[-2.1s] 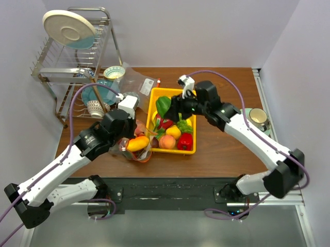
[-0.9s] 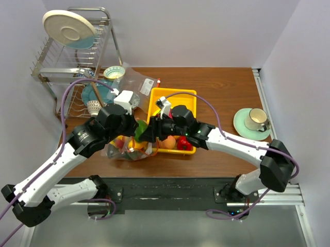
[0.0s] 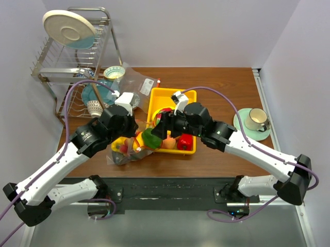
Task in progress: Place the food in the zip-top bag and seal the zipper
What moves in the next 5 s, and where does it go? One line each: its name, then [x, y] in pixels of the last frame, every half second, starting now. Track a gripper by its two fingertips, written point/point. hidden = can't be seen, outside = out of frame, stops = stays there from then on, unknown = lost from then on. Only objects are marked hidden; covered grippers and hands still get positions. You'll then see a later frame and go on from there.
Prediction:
green bell pepper: [152, 138] [152, 138] [152, 137] [143, 133] [132, 129] [133, 134] [130, 131] [133, 145] [136, 144] [139, 143] [140, 141]
clear zip-top bag with orange zipper: [131, 144] [131, 144] [132, 144] [134, 137] [135, 130] [127, 137] [131, 128] [139, 139] [142, 139] [144, 137] [144, 136]
yellow plastic tray: [172, 121] [172, 121] [172, 121] [172, 121] [172, 121] [171, 121] [176, 120] [180, 121] stops
yellow-orange mango: [140, 141] [140, 141] [140, 141] [138, 131] [134, 120] [127, 131] [128, 120] [136, 124] [139, 126] stops
pink dragon fruit: [164, 120] [164, 120] [163, 120] [164, 120] [165, 121] hidden [168, 122] [171, 122] stops
robot's left gripper: [138, 126]/[138, 126] [138, 126]/[138, 126] [138, 126]/[138, 126] [132, 125]/[132, 125] [120, 122]/[120, 122] [121, 125]/[121, 125] [115, 113]/[115, 113] [132, 133]/[132, 133] [135, 129]/[135, 129] [132, 126]/[147, 129] [135, 135]/[147, 146]
robot's right gripper: [152, 131]/[163, 127] [165, 143]/[172, 141] [161, 144]/[167, 142] [154, 137]/[154, 137] [144, 119]/[144, 119] [146, 128]/[146, 128] [143, 125]/[143, 125] [136, 127]/[136, 127] [143, 127]/[143, 127] [148, 125]/[148, 125] [149, 124]/[149, 124]

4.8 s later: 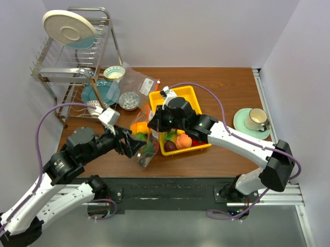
green bell pepper: [140, 142] [140, 141] [140, 141] [139, 143] [139, 143] [143, 135] [147, 122] [148, 117] [145, 118] stops
clear zip-top bag with orange zipper: [144, 136] [144, 136] [144, 136] [144, 136] [144, 136] [145, 131] [146, 122] [147, 118] [146, 118] [145, 116] [145, 115]
yellow-orange mango: [140, 128] [140, 127] [140, 127] [140, 127] [140, 127] [141, 119] [145, 108] [147, 104] [146, 105] [143, 105] [142, 104]
robot's left gripper: [133, 131]/[146, 141] [135, 142]/[145, 152] [135, 144]/[146, 153] [128, 130]/[143, 134] [132, 123]/[142, 125] [137, 115]/[137, 115] [141, 98]/[141, 98] [149, 97]/[149, 97] [134, 94]/[152, 97] [133, 110]/[148, 120] [141, 126]/[151, 136]
robot's right gripper: [149, 125]/[149, 125] [149, 122]/[149, 122] [149, 121]/[149, 121] [149, 120]/[149, 120] [149, 120]/[149, 120] [154, 111]/[154, 111] [166, 98]/[166, 98] [171, 98]/[171, 98] [159, 101]/[159, 101] [157, 100]/[157, 100] [156, 100]/[156, 100]

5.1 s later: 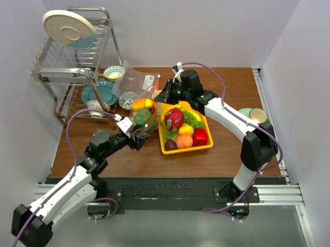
robot's left gripper: [142, 125]/[150, 135] [145, 126]/[147, 128] [144, 125]/[144, 125] [143, 126]/[143, 126] [142, 125]/[142, 125] [141, 124]/[141, 124] [141, 124]/[141, 124] [141, 124]/[141, 124] [142, 126]/[142, 126] [147, 131]/[147, 131] [146, 133]/[146, 133]
robot's right gripper: [155, 100]/[155, 100] [155, 99]/[155, 99] [151, 102]/[160, 103] [146, 117]/[155, 114] [150, 124]/[159, 127] [141, 119]/[148, 124] [139, 119]/[145, 123] [141, 121]/[142, 121] [143, 119]/[144, 119] [154, 110]/[155, 111] [162, 99]/[163, 99]

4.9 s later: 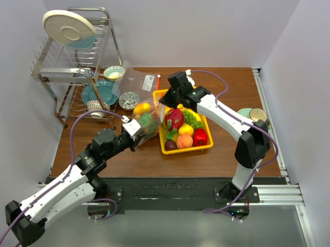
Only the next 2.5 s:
robot's left gripper: [146, 133]/[146, 133] [146, 134]/[146, 134] [145, 132]/[147, 134] [133, 113]/[148, 124] [116, 111]/[135, 120] [115, 119]/[133, 129]
robot's right gripper: [161, 100]/[162, 101] [166, 93]/[167, 94] [165, 85]/[168, 88] [169, 78]/[184, 83] [193, 100]/[211, 98] [209, 123]/[228, 121]

